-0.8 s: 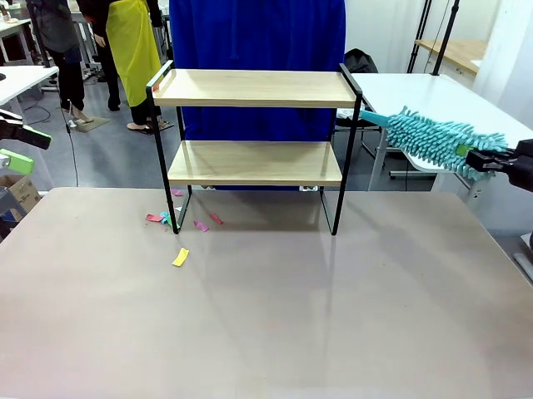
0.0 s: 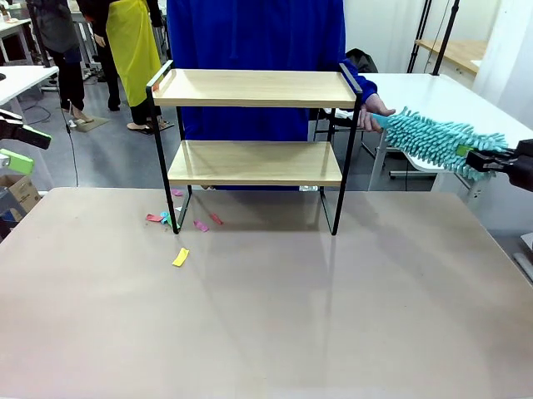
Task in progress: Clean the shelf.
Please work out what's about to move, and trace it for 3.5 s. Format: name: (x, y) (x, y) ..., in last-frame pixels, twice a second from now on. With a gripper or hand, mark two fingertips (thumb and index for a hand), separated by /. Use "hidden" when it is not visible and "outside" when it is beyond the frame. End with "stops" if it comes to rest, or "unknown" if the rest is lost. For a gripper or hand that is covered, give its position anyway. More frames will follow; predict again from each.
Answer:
turquoise microfiber duster: (436, 141) (435, 141) (433, 142) (433, 141) (427, 138) (413, 132) (401, 127) hidden
human hand: (395, 111)/(381, 131) (391, 115)/(380, 133) (387, 116)/(378, 133) (386, 116)/(377, 133) (383, 119)/(374, 135) (371, 127)/(365, 141) (361, 133)/(357, 146) outside
robot's right gripper: (465, 147)/(461, 147) (475, 147)/(455, 150) (480, 133)/(463, 134) outside outside outside stops

